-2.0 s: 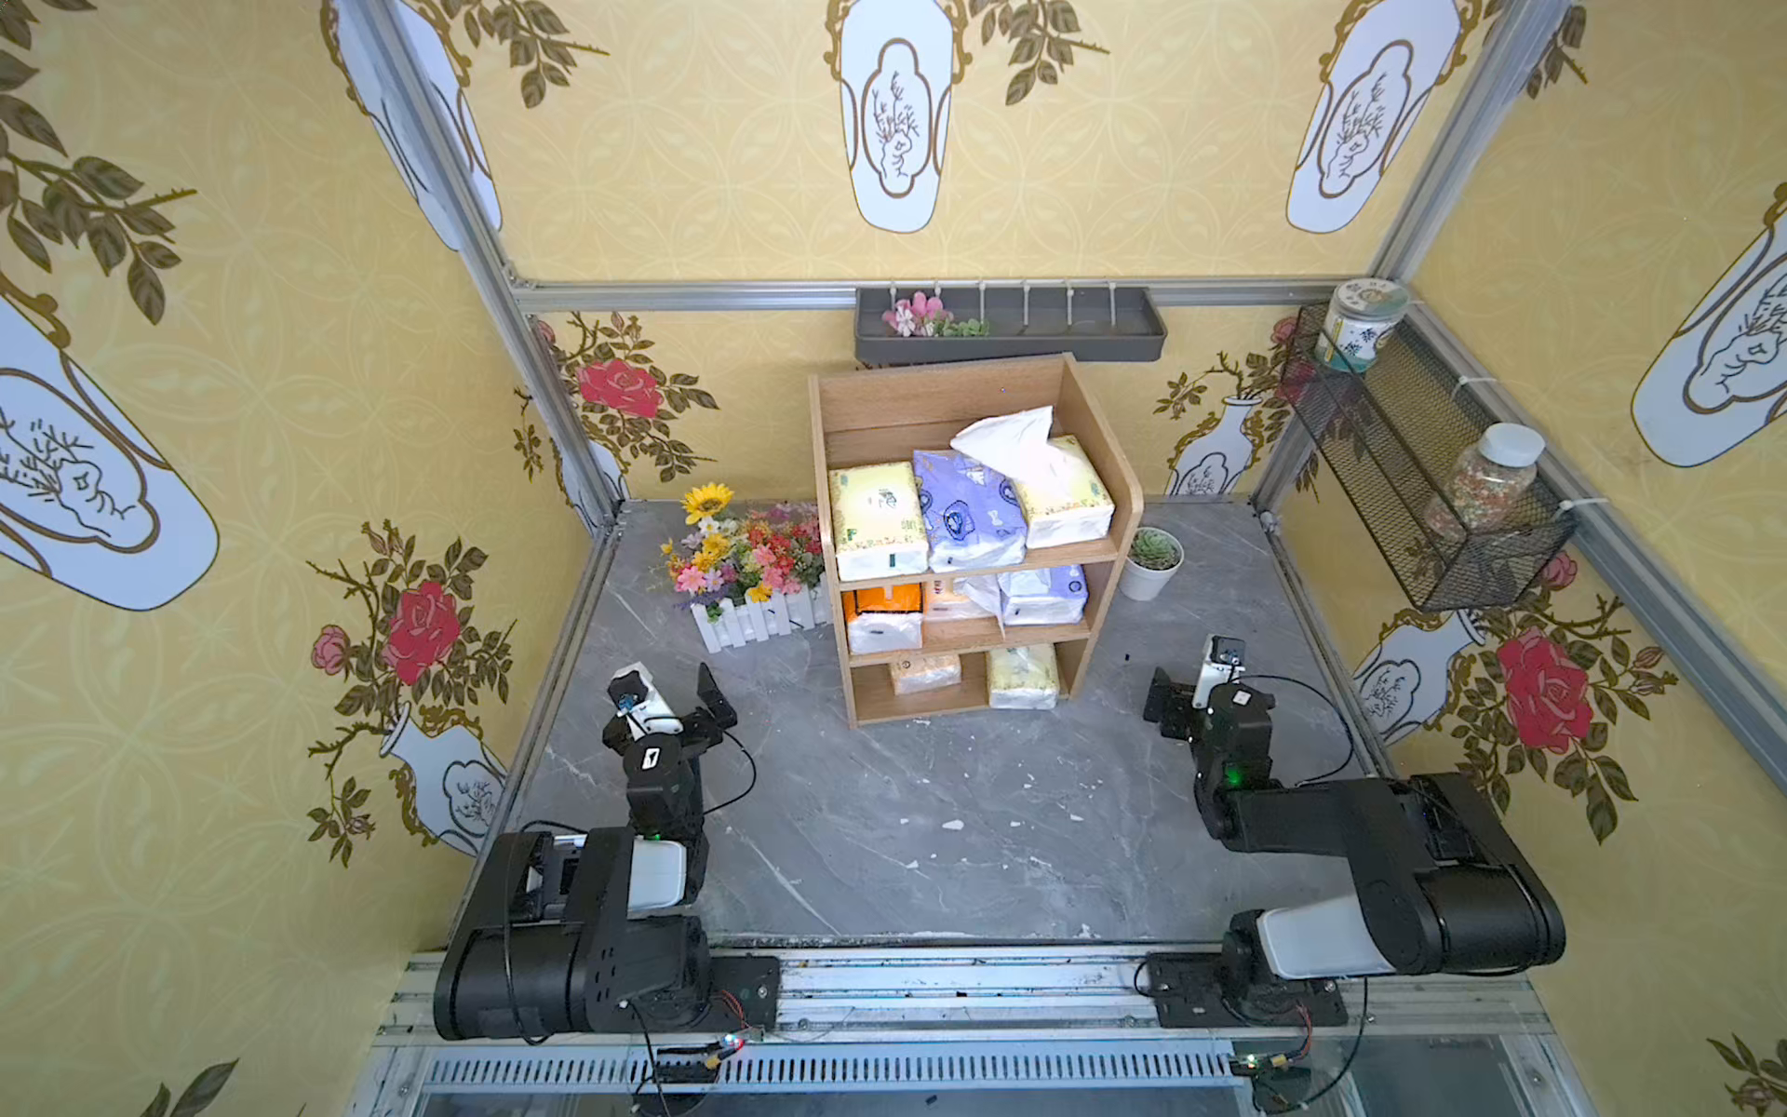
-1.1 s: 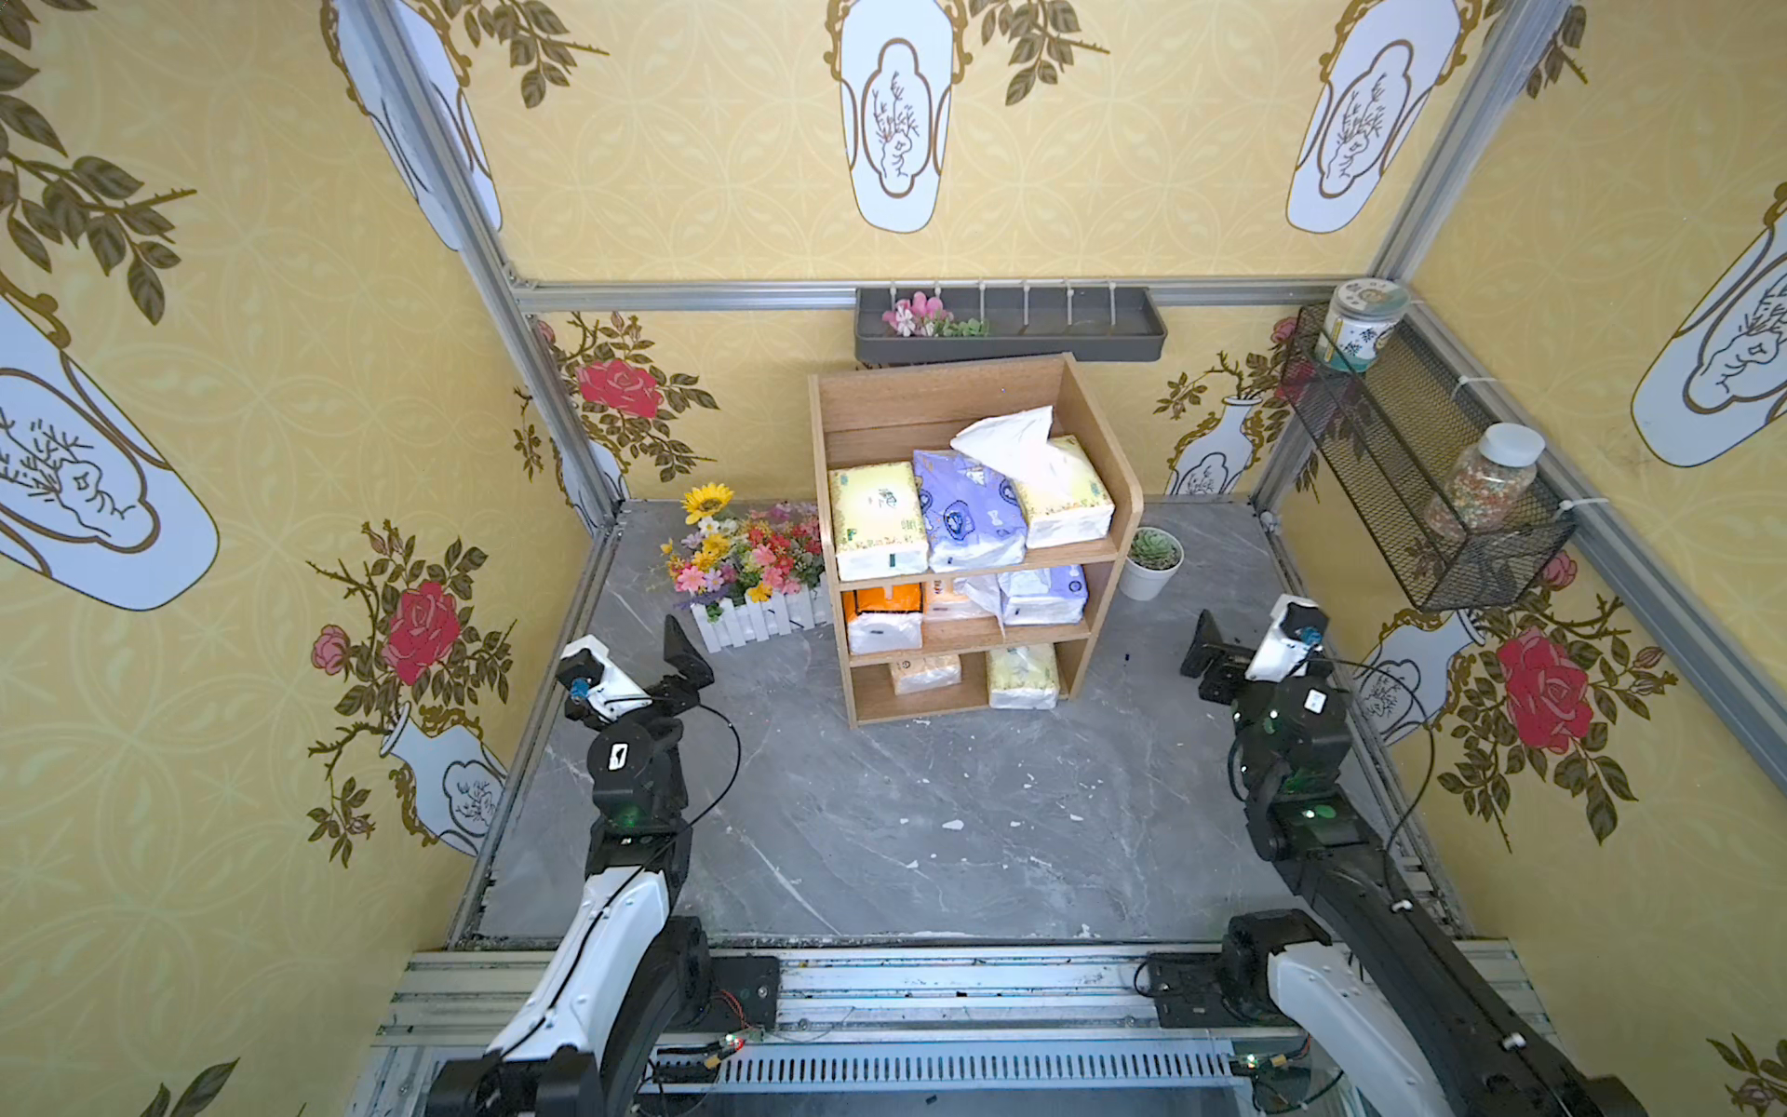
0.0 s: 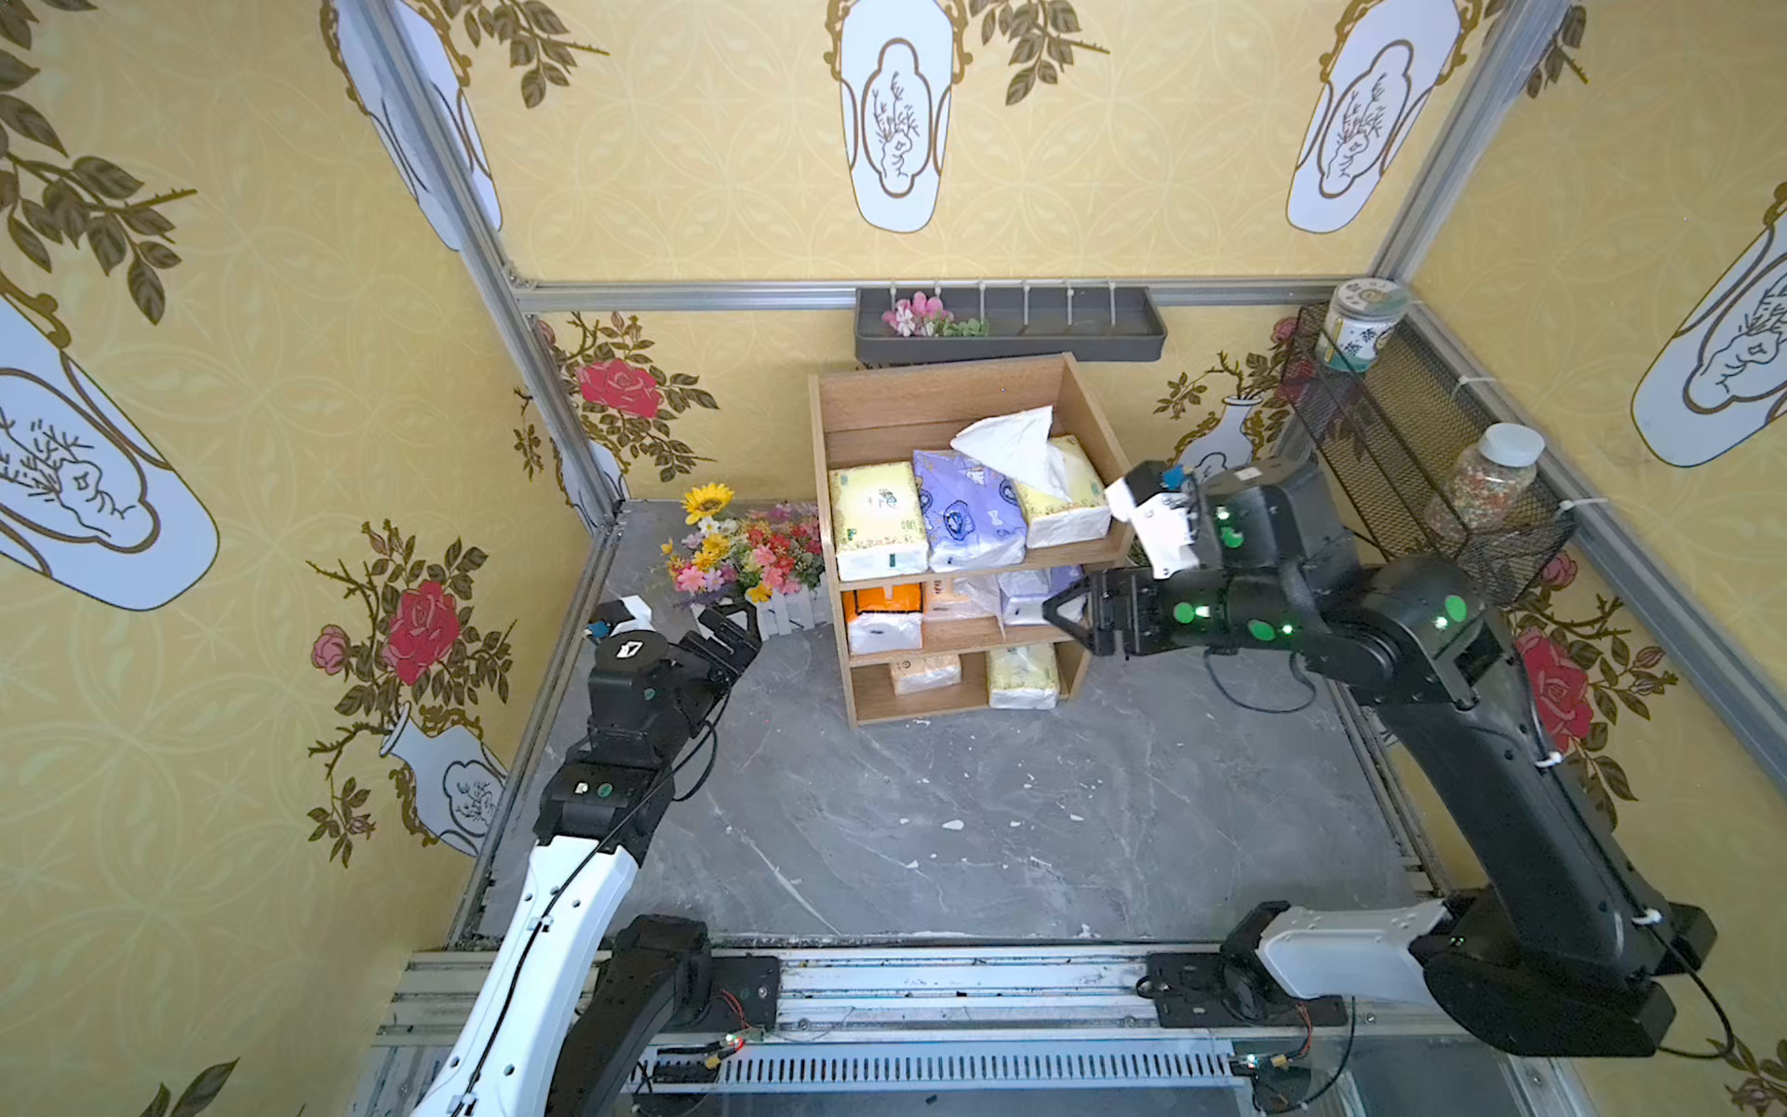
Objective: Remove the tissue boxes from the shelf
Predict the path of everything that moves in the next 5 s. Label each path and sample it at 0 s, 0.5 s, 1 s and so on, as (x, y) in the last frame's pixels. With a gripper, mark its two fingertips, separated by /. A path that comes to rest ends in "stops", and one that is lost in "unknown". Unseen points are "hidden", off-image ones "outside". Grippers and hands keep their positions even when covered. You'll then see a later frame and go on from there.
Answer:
purple tissue pack: (969, 511) (969, 511) (969, 511) (971, 519) (976, 538) (1002, 593) (1017, 675) (990, 713) (969, 718) (951, 738) (942, 755)
robot's left gripper: (711, 657)/(750, 606) (727, 674)/(759, 619) (732, 673)/(761, 618) (733, 677)/(758, 620) (753, 658)/(770, 599) (852, 708)/(863, 647) (948, 703)/(948, 653) (955, 714)/(947, 661) (929, 690)/(929, 662) (918, 693)/(920, 683) (933, 724)/(932, 716)
robot's right gripper: (1047, 610)/(1101, 603) (963, 551)/(1012, 539) (945, 513)/(992, 503) (972, 516)/(980, 515) (987, 524)/(990, 524) (1027, 593)/(1030, 592) (1032, 659)/(1036, 658) (996, 697)/(999, 696) (970, 713)/(972, 712) (948, 725)/(1010, 703) (985, 728)/(1025, 753)

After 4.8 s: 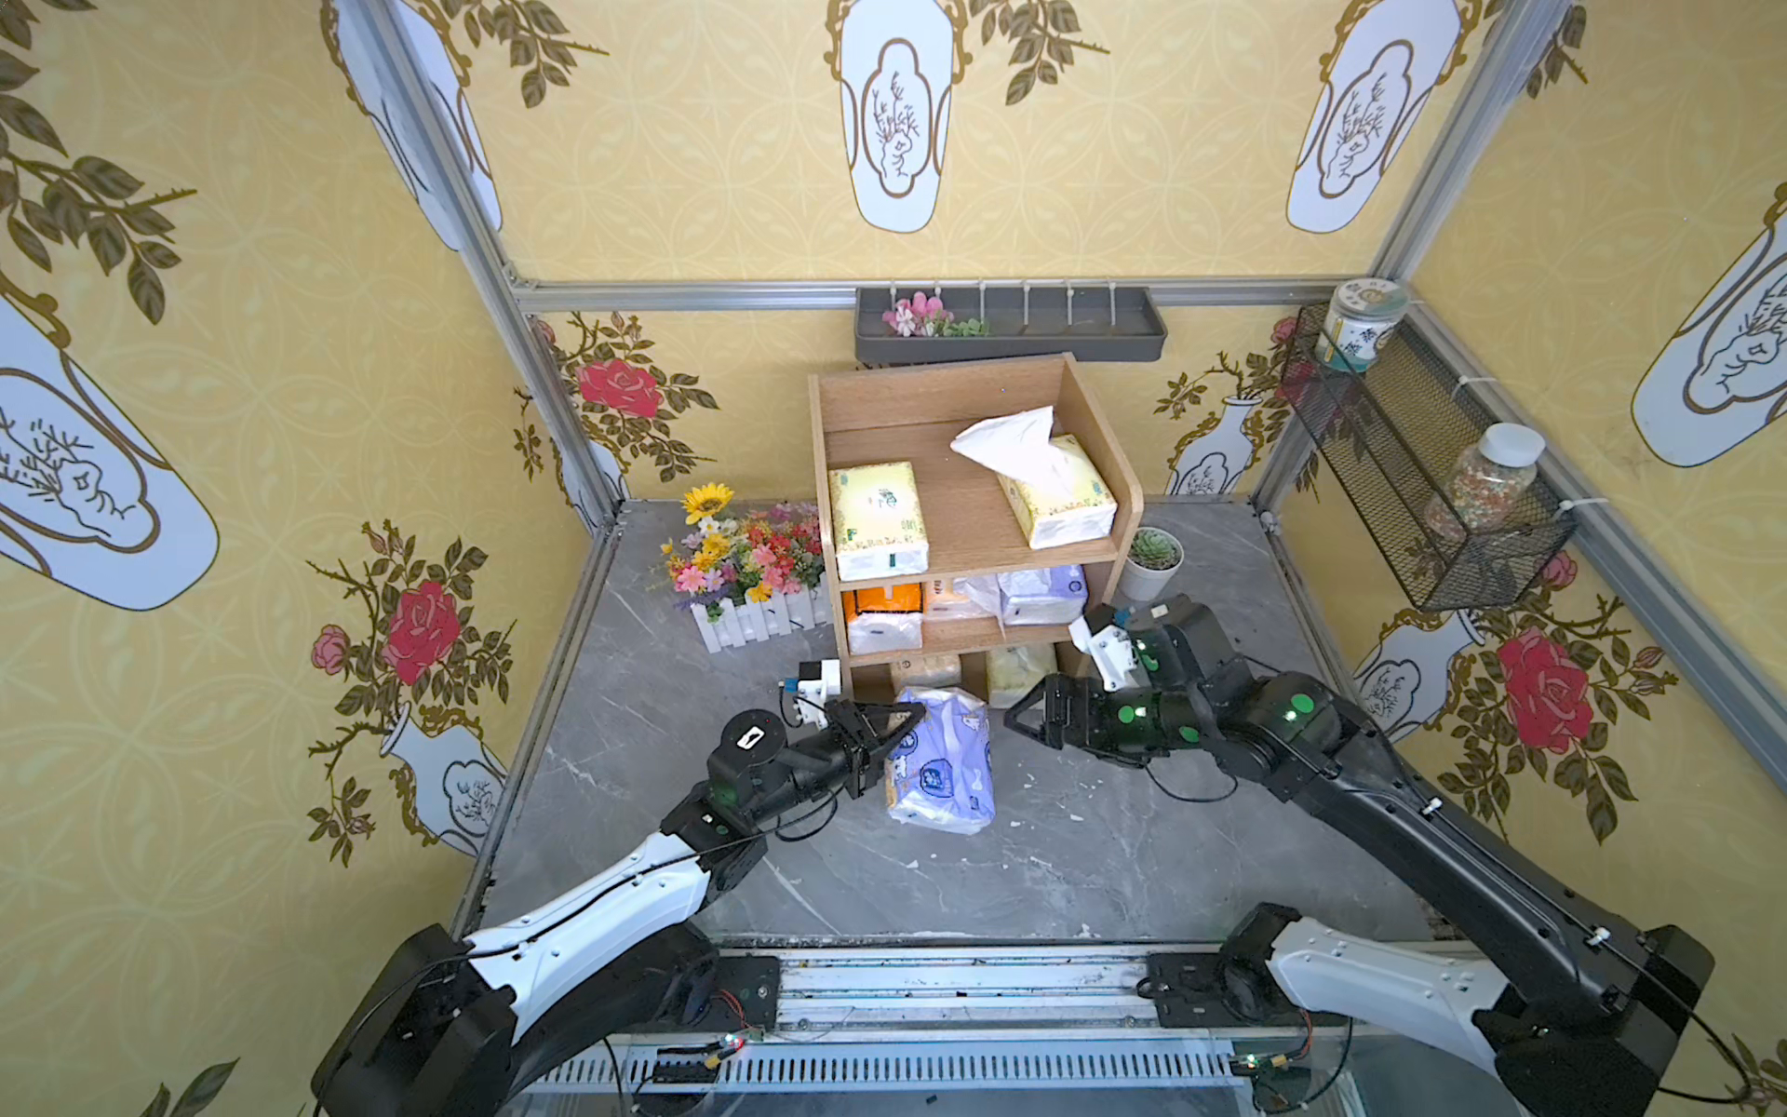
purple tissue pack: (941, 760) (943, 748) (946, 744) (956, 762) (937, 806) (919, 827) stops
robot's left gripper: (923, 718)/(924, 710) (931, 711)/(927, 704) (923, 694)/(918, 688) (915, 712)/(900, 675) (813, 769)/(828, 707) (801, 764)/(830, 703) (809, 752)/(838, 694) (803, 743)/(829, 684) stops
robot's right gripper: (1004, 721)/(1060, 736) (979, 721)/(1003, 749) (960, 711)/(964, 725) (968, 721)/(969, 724) (959, 829)/(965, 831) (919, 809)/(934, 814) (961, 800)/(1010, 796) (954, 654)/(1005, 653) (919, 556)/(974, 563) (901, 526)/(949, 540) (879, 519)/(918, 532)

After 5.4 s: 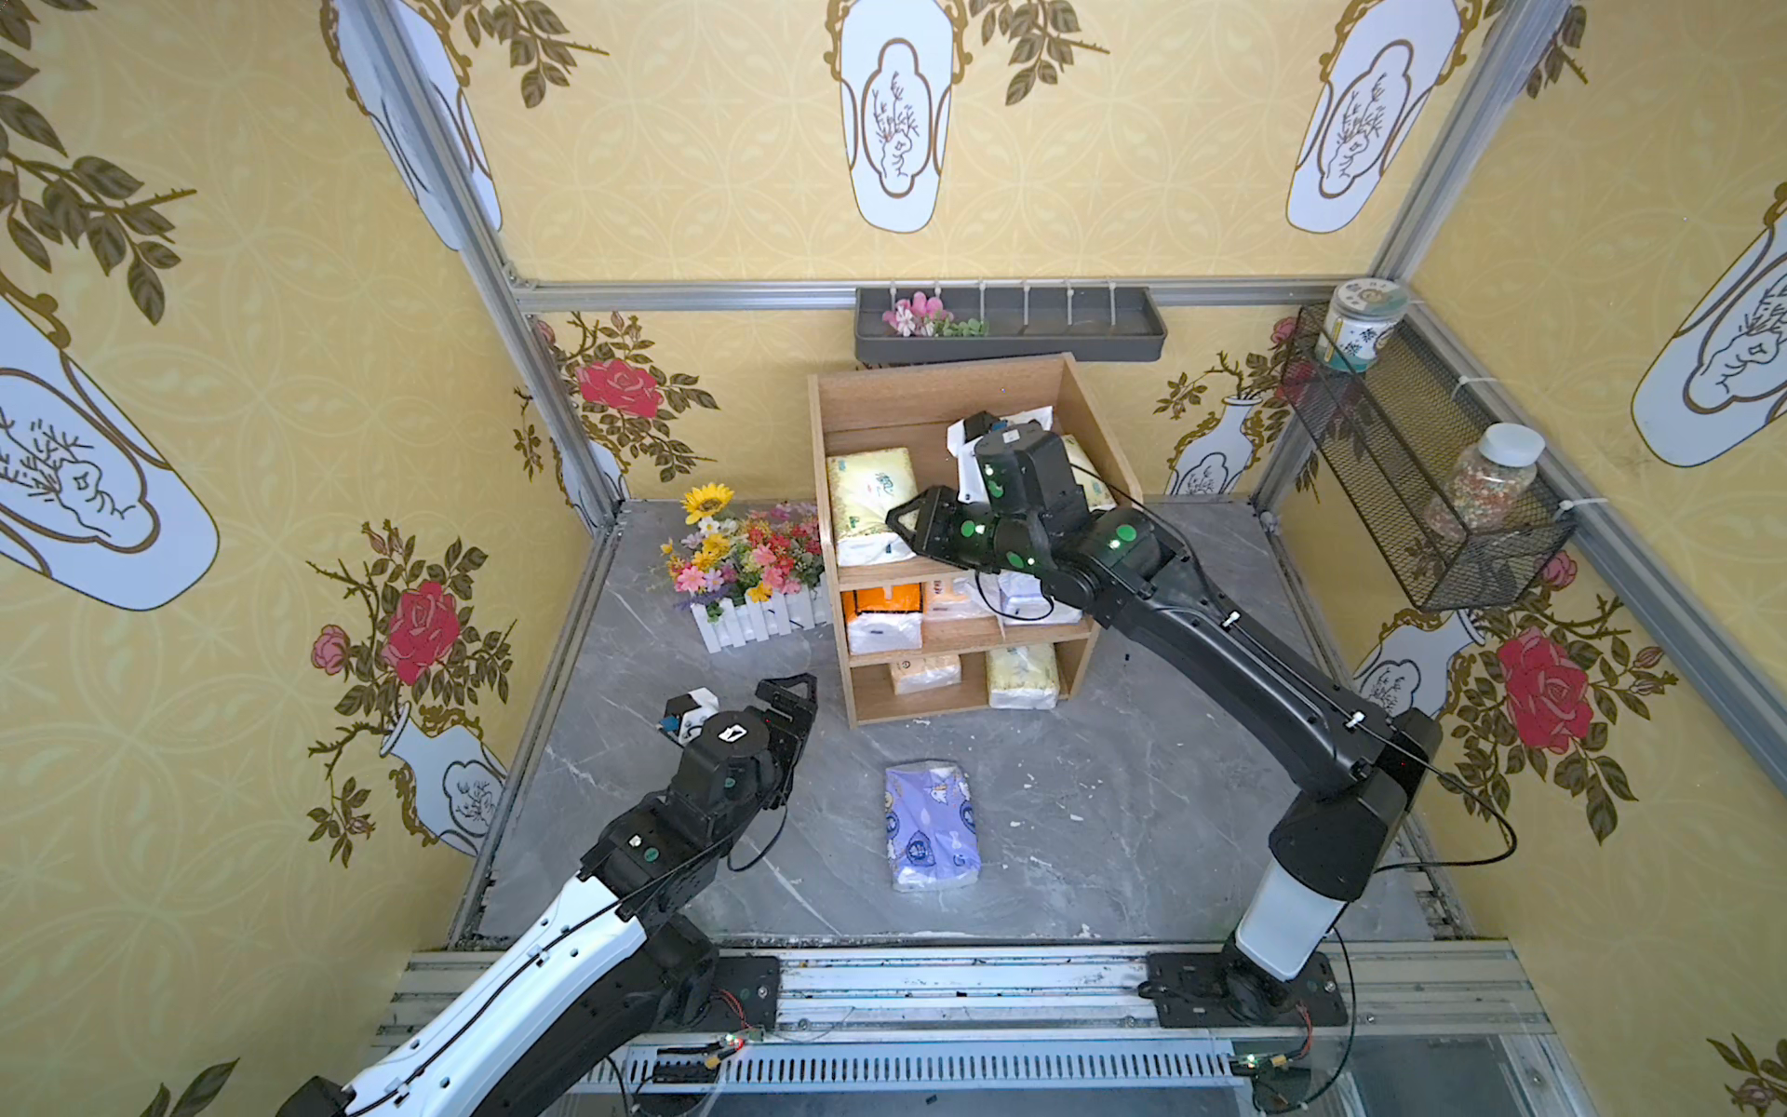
sealed yellow tissue pack: (874, 505) (911, 561) (945, 656) (957, 744) (916, 738) (892, 741) (883, 740) (906, 747) (913, 755) (893, 783) (867, 816)
robot's left gripper: (792, 739)/(812, 678) (788, 735)/(806, 676) (820, 715)/(837, 671) (829, 732)/(826, 681) (876, 754)/(865, 699) (876, 750)/(864, 706) (868, 728)/(865, 710) (900, 729)/(901, 718) (915, 736)/(911, 732) (906, 737)/(899, 727) (803, 750)/(824, 696)
robot's right gripper: (890, 520)/(905, 526) (933, 555)/(943, 558) (1000, 677)/(1008, 677) (991, 734)/(1000, 734) (946, 729)/(956, 729) (910, 742)/(920, 742) (900, 738)/(940, 735) (924, 736)/(964, 745) (921, 726)/(941, 733) (913, 733)/(921, 737) (884, 798)/(899, 797)

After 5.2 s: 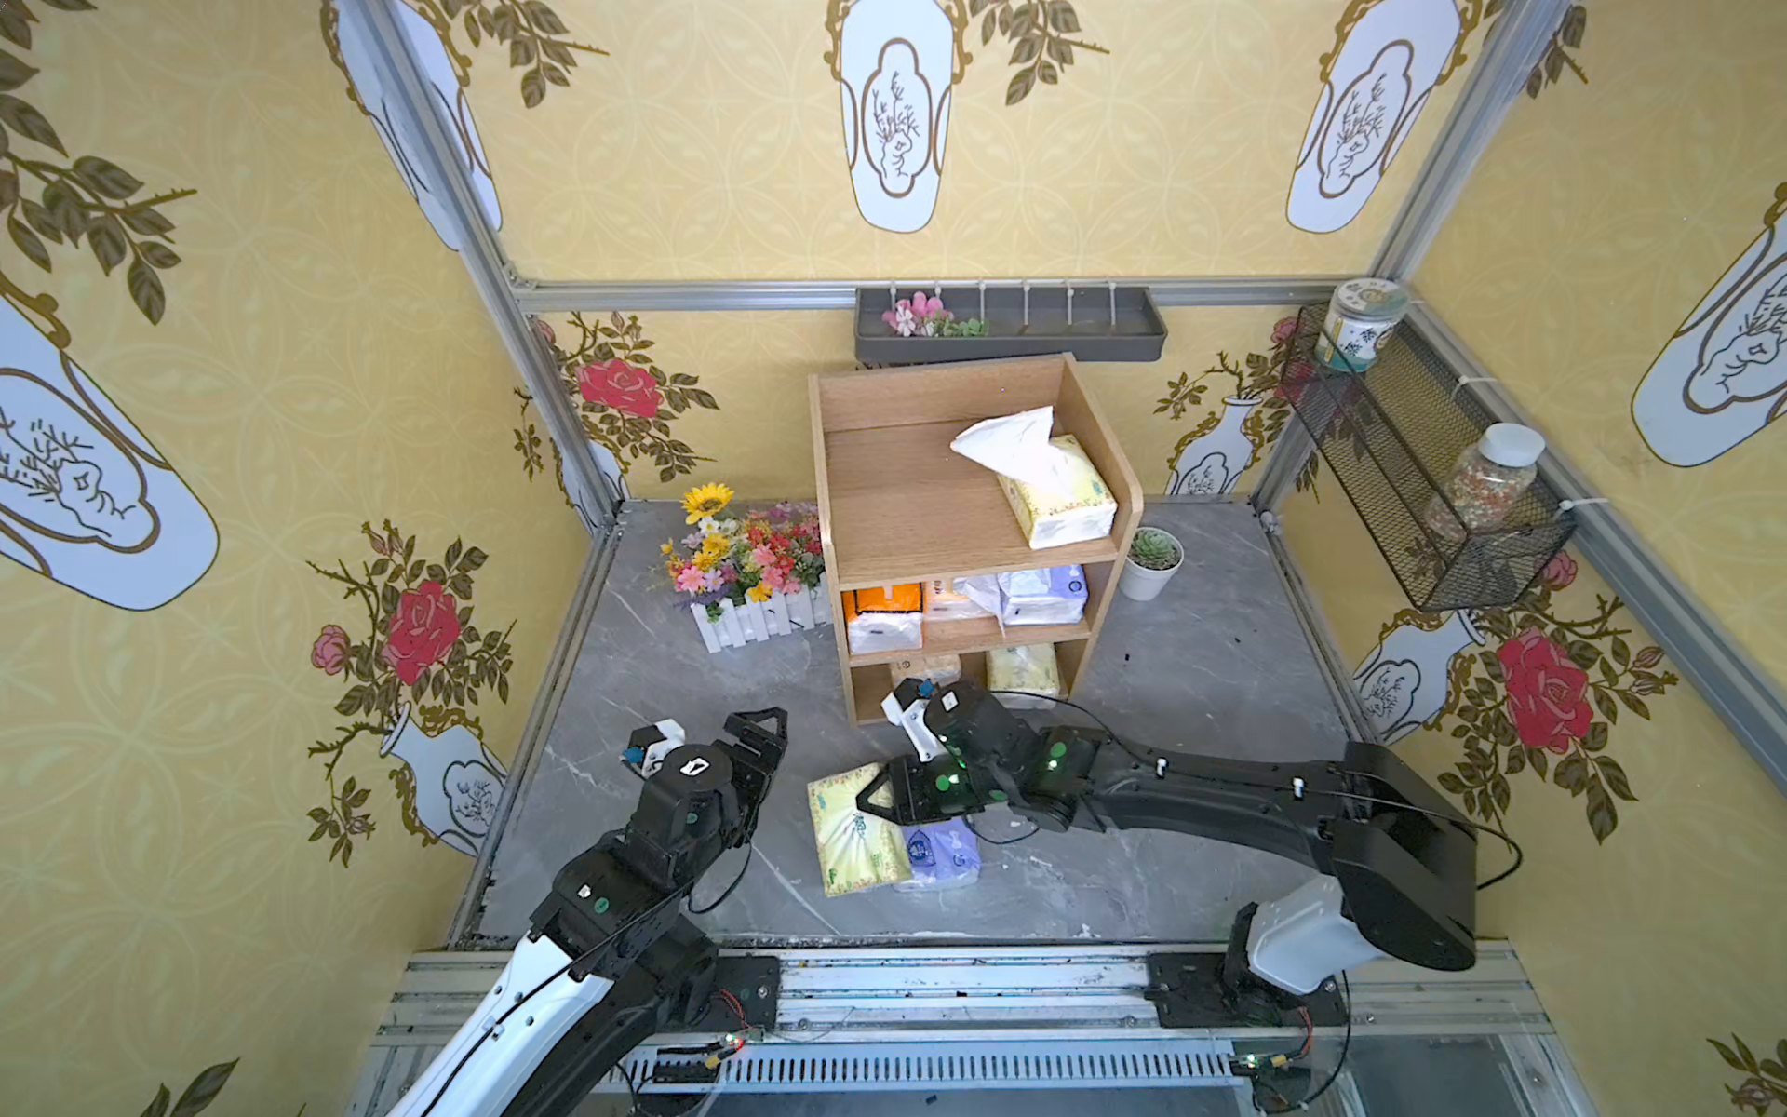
yellow pack with protruding tissue: (1053, 489) (1053, 489) (1053, 489) (1053, 489) (1053, 489) (1053, 489) (1051, 490) (1048, 492) (1045, 494) (1041, 500) (1025, 554)
robot's left gripper: (759, 775)/(784, 712) (737, 796)/(758, 729) (737, 808)/(758, 739) (744, 813)/(768, 745) (781, 753)/(812, 701) (779, 702)/(805, 658) (780, 709)/(797, 662) (782, 707)/(800, 660) (783, 705)/(800, 660) stops
robot's right gripper: (859, 803)/(876, 801) (819, 806)/(839, 805) (824, 824)/(868, 819) (852, 803)/(899, 795) (960, 717)/(1006, 712) (1016, 572)/(1061, 566) (1018, 500)/(1067, 491) (1017, 503)/(1061, 489) (1016, 515)/(1050, 500) (1036, 508)/(1039, 506) (1031, 552)/(1040, 548)

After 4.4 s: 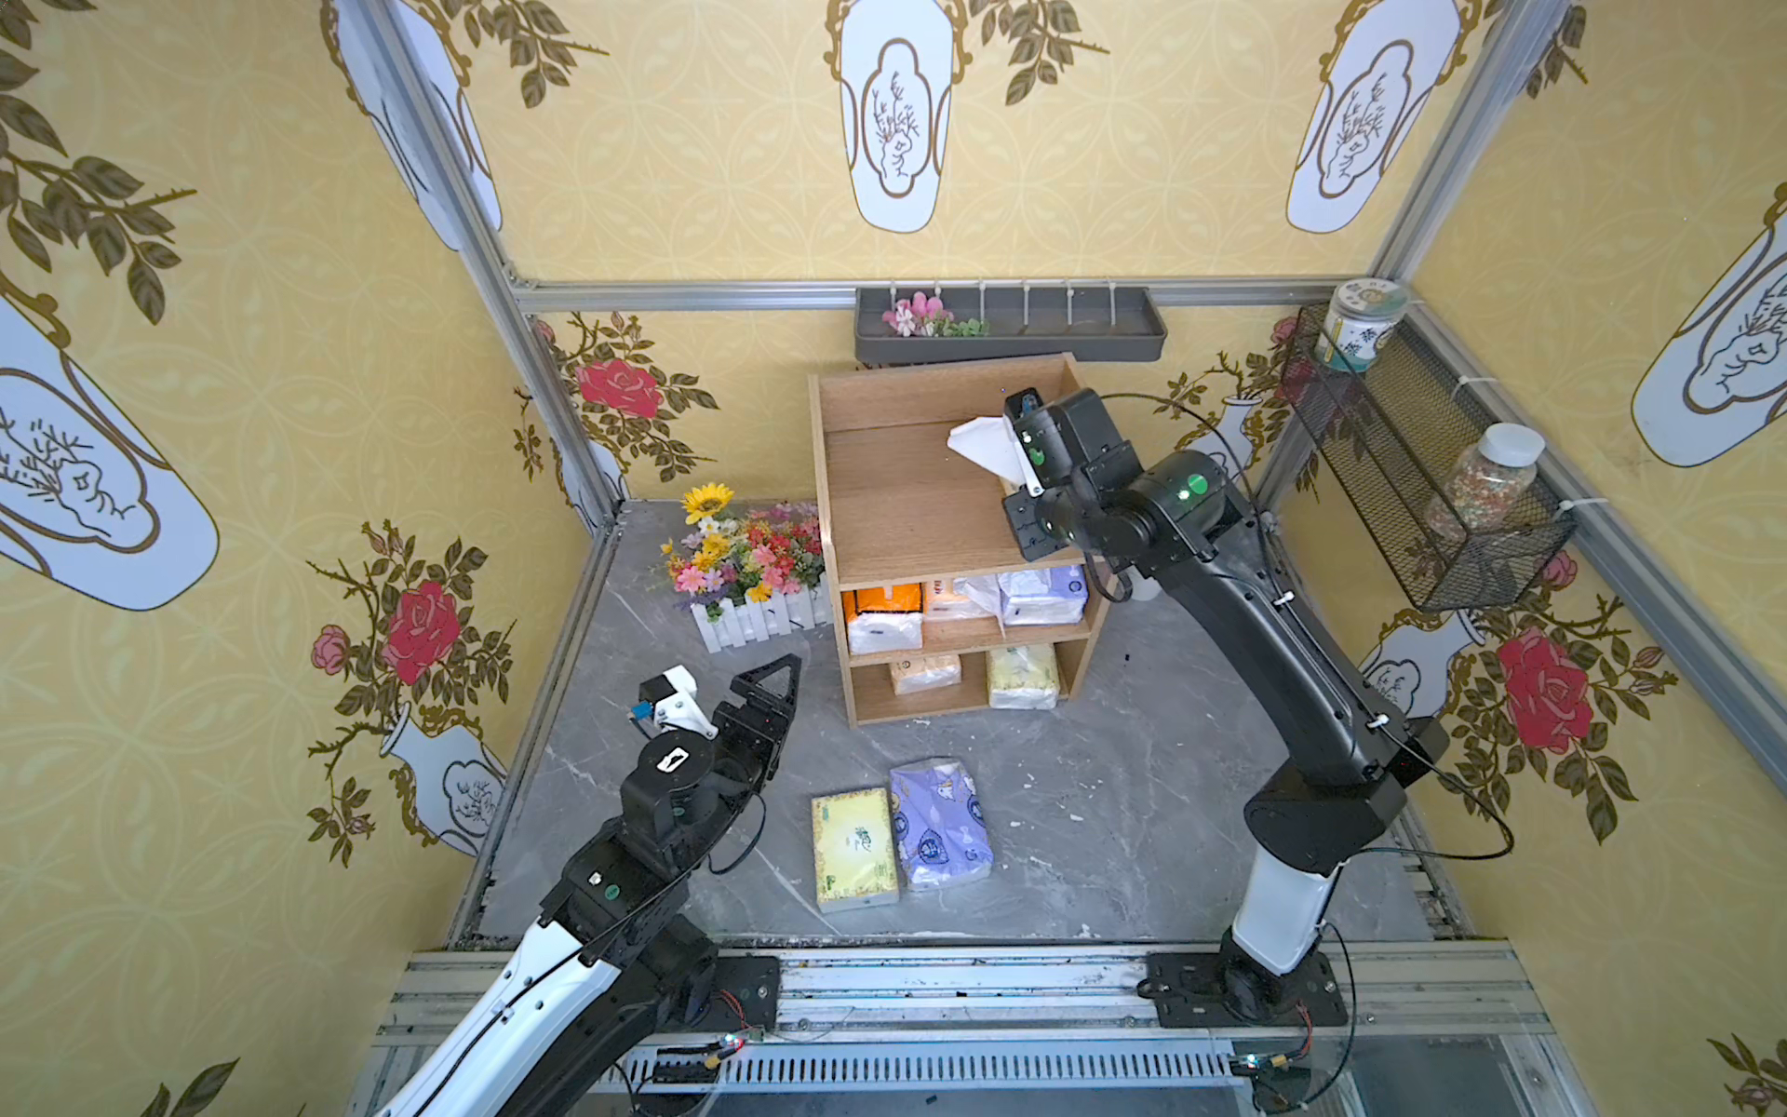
yellow pack with protruding tissue: (1044, 491) (1030, 533) (1005, 634) (952, 699) (902, 760) (894, 773) (938, 774) (992, 787) (1047, 801) (1041, 821) (1030, 821)
robot's left gripper: (783, 704)/(798, 659) (787, 702)/(797, 654) (827, 705)/(835, 653) (855, 736)/(861, 683) (886, 776)/(892, 709) (888, 760)/(890, 731) (914, 747)/(920, 728) (1001, 778)/(1013, 765) (1028, 773)/(1041, 761) (1007, 802)/(1044, 773) (966, 777)/(1021, 742)
robot's right gripper: (1034, 507)/(1042, 503) (1027, 541)/(1035, 537) (1021, 654)/(1029, 648) (989, 752)/(996, 746) (912, 780)/(919, 773) (904, 790)/(911, 783) (927, 784)/(986, 739) (1033, 716)/(1099, 704) (1081, 725)/(1138, 746) (1065, 764)/(1118, 786) (1060, 780)/(1108, 798)

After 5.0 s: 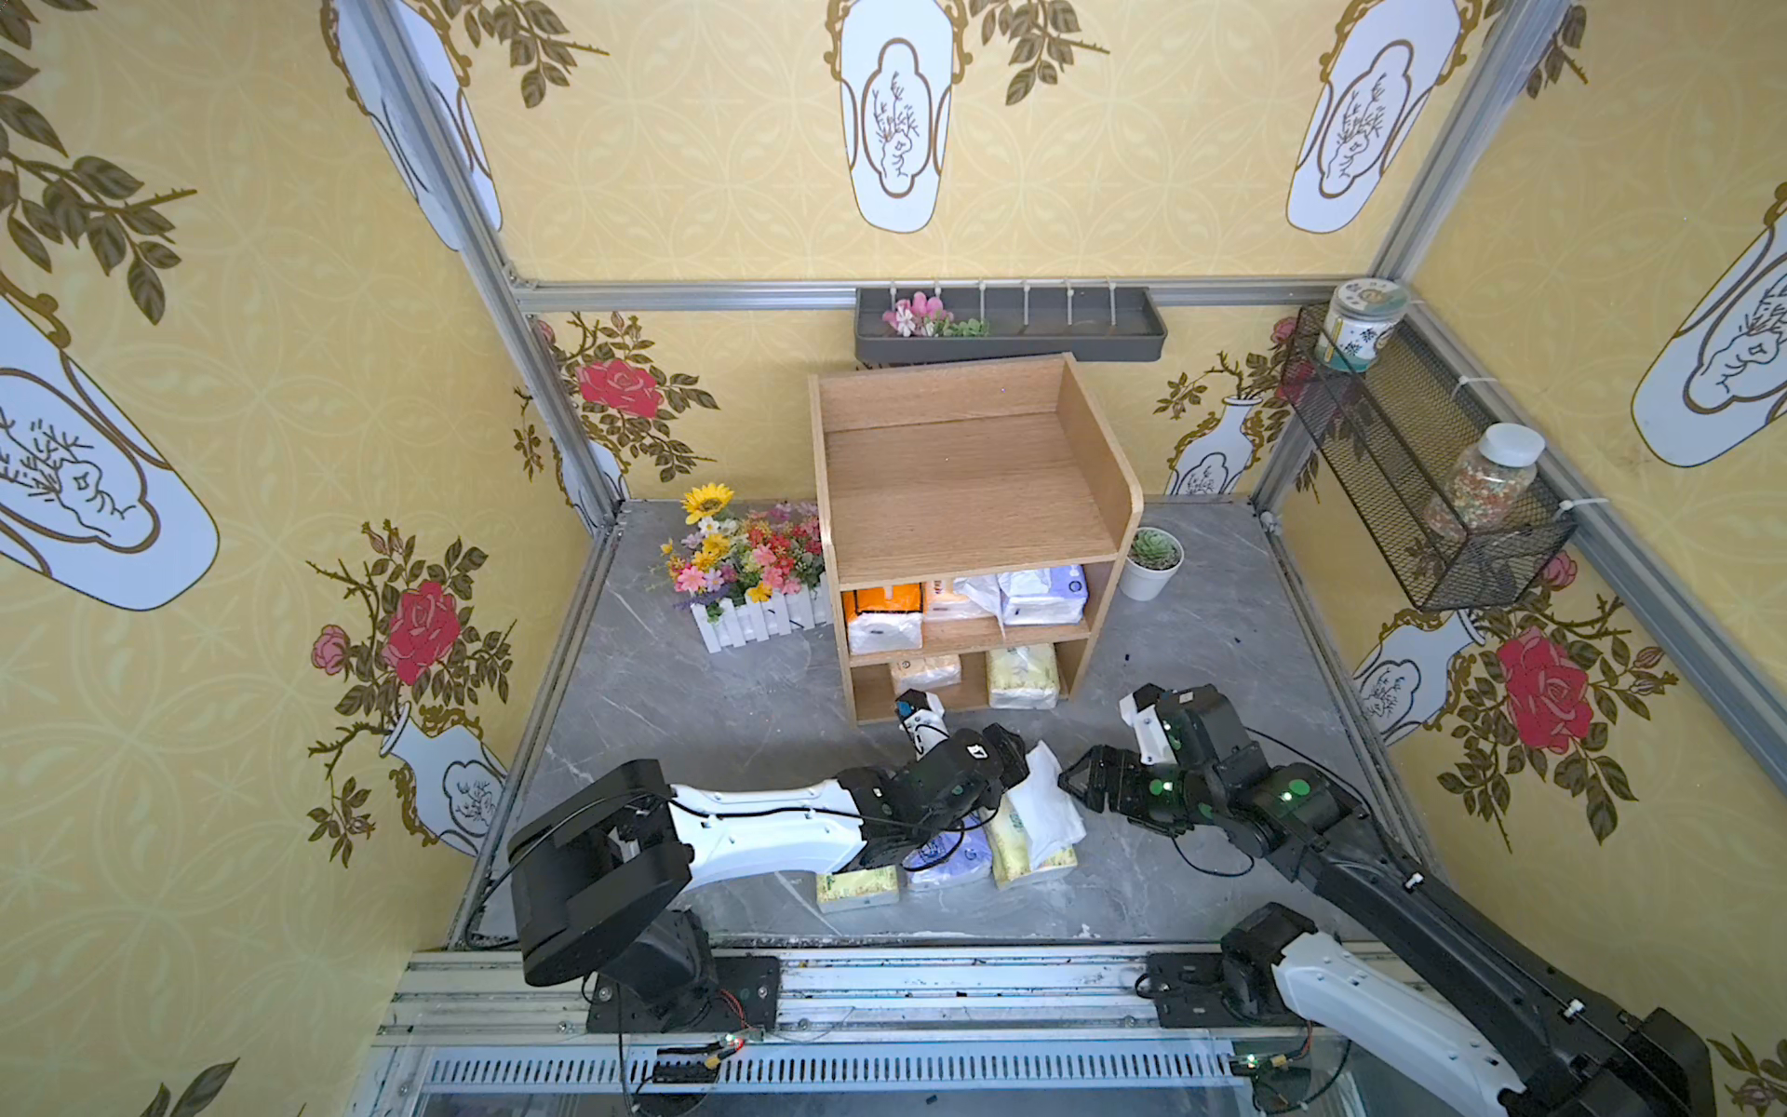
orange tissue pack: (885, 606) (885, 606) (885, 606) (885, 606) (885, 606) (885, 606) (885, 606) (883, 604) (886, 611) (900, 631) (907, 641)
robot's left gripper: (966, 777)/(1021, 742) (915, 765)/(964, 731) (837, 771)/(871, 731) (837, 774)/(862, 735) (833, 771)/(854, 733) (832, 772)/(855, 734) (833, 773)/(856, 736) (832, 770)/(853, 734) (836, 760)/(856, 720) (861, 741)/(868, 698) (882, 691)/(881, 649)
robot's right gripper: (1060, 780)/(1108, 798) (1012, 803)/(1051, 795) (1000, 746)/(1036, 746) (929, 667)/(964, 667) (910, 630)/(942, 633) (904, 619)/(934, 622) (902, 603)/(928, 607) (903, 587)/(919, 591) (921, 595)/(923, 596) (951, 622)/(953, 623) (955, 637)/(957, 638)

